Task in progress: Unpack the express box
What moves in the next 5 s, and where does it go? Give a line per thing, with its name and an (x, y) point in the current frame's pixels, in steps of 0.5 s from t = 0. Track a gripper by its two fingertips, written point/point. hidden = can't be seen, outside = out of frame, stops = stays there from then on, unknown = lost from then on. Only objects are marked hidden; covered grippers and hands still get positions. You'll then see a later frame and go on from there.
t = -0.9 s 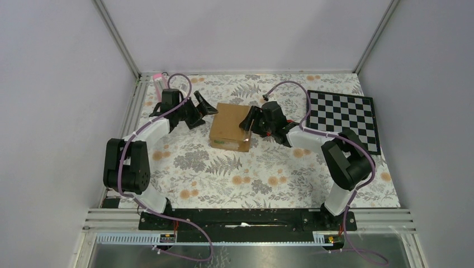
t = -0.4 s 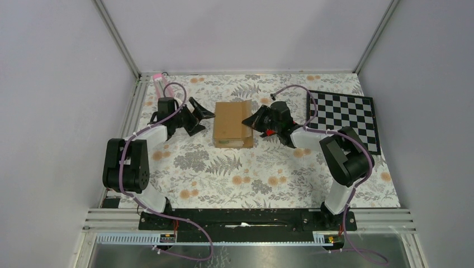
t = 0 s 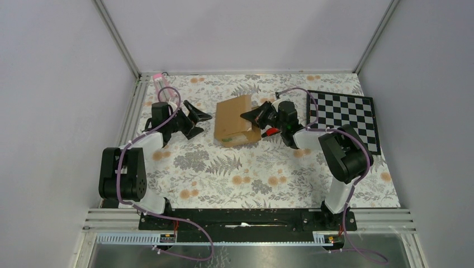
brown cardboard box: (236, 121) (233, 116) (229, 110) (228, 105) (230, 108) (229, 111) (230, 116) (232, 120) (233, 111) (263, 91) (279, 90)
robot's left gripper: (203, 129)/(211, 116) (200, 141)/(206, 125) (214, 144)/(219, 128) (221, 137)/(223, 120) (219, 135)/(218, 117) (214, 130)/(212, 113) (217, 130)/(217, 113) (217, 130)/(217, 114) (213, 128)/(216, 113) (209, 124)/(217, 111) (214, 123)/(225, 112)
robot's right gripper: (242, 115)/(242, 115) (241, 110)/(241, 110) (236, 103)/(236, 103) (236, 101)/(236, 101) (241, 108)/(241, 108) (243, 111)/(243, 111) (242, 131)/(242, 131) (242, 132)/(242, 132) (249, 115)/(249, 115) (269, 83)/(269, 83) (278, 90)/(278, 90)

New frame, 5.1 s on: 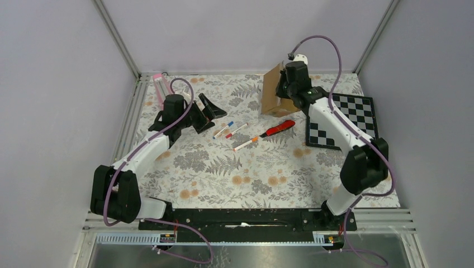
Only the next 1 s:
brown cardboard box: (280, 91) (276, 96) (272, 101)
robot's right gripper: (278, 89)/(278, 89) (266, 82)/(272, 83) (256, 82)/(276, 83)

